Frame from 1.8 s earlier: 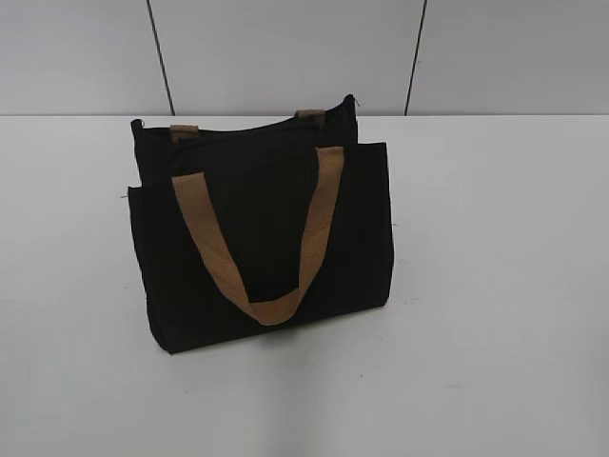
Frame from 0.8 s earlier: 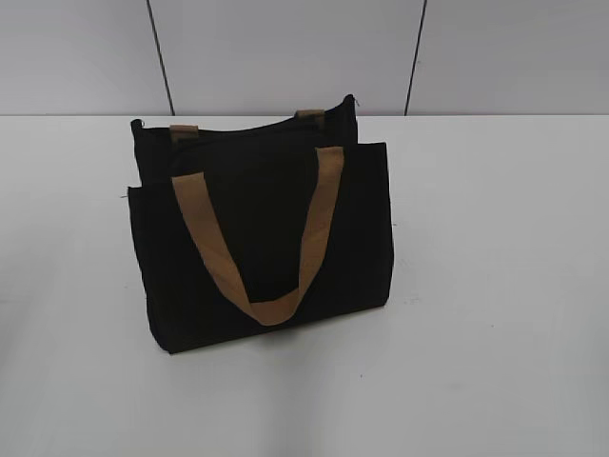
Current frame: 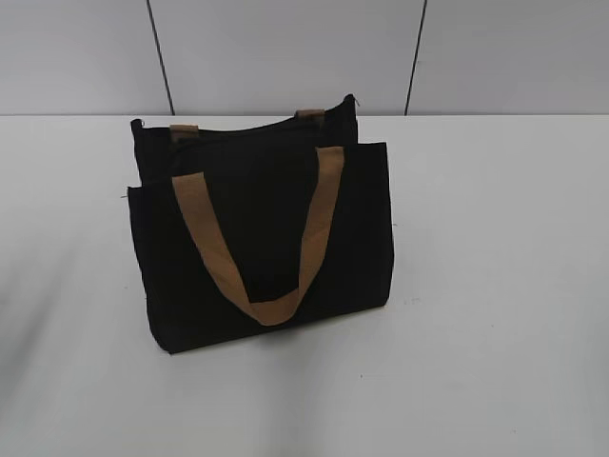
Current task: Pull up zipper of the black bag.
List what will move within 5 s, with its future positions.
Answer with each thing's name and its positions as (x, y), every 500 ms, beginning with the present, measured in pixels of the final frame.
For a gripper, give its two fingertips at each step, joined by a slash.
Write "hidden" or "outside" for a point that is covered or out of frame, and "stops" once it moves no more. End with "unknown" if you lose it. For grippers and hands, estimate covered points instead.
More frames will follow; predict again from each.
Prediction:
metal zipper pull: hidden hidden hidden hidden hidden hidden hidden hidden (85, 118) (117, 141) (132, 152)
robot's left gripper: outside outside (27, 213)/(64, 219) (96, 239)/(126, 250) (132, 248)/(158, 263) (151, 238)/(172, 254) (160, 250)/(164, 253) (152, 227)/(152, 227) (89, 126)/(89, 126) (72, 96)/(72, 96) (79, 96)/(79, 96)

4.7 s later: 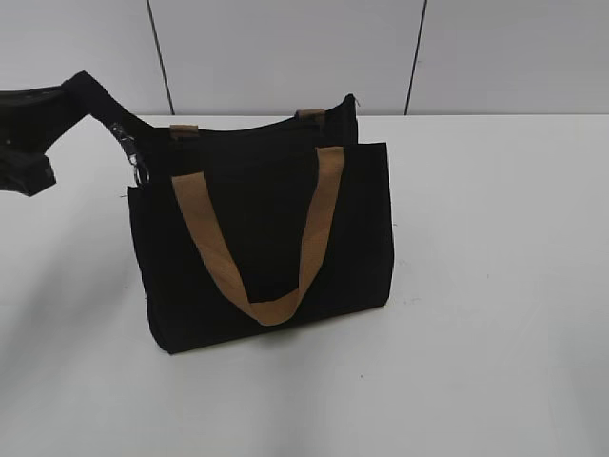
metal zipper pull: (131, 154) (132, 151) (137, 144) (135, 146) (136, 143) (135, 139) (134, 141) (134, 139) (132, 138) (131, 157) (165, 155)
robot's left gripper: (74, 98)/(75, 98) (88, 89)/(88, 89) (94, 74)/(94, 74) (93, 80)/(93, 80) (93, 80)/(93, 80) (96, 72)/(96, 72) (95, 77)/(95, 77) (93, 95)/(93, 95) (93, 95)/(93, 95) (79, 146)/(79, 146) (55, 189)/(55, 189)
robot's right gripper: outside outside (402, 214)/(428, 176) (208, 214)/(233, 176) (136, 196)/(162, 161) (130, 186)/(153, 165) (142, 169)/(147, 166) (145, 164)/(145, 164) (143, 160)/(144, 160) (157, 169)/(157, 169) (188, 161)/(188, 161)

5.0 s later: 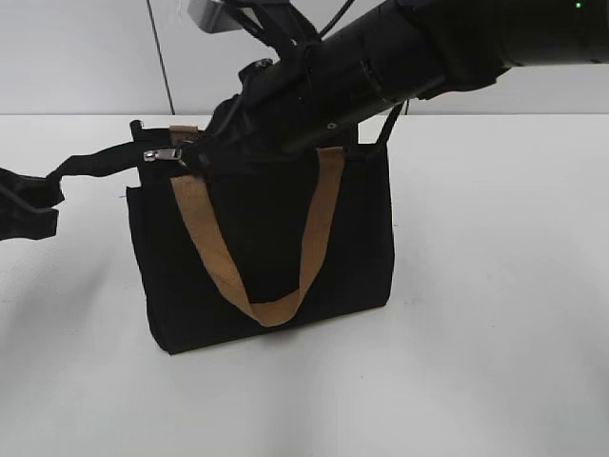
metal zipper pull: (168, 154) (266, 134) (333, 127) (332, 132) (325, 135) stops
robot's left gripper: (54, 191)/(54, 191) (52, 192)/(52, 192) (53, 191)/(53, 191) (49, 204)/(63, 206) (49, 231)/(89, 227) outside outside outside stops
robot's right gripper: (192, 159)/(192, 159) (281, 127)/(281, 127) (370, 130)/(370, 130) (365, 133)/(384, 129) (400, 162)/(422, 156) (460, 198)/(485, 184) (605, 305)/outside outside stops

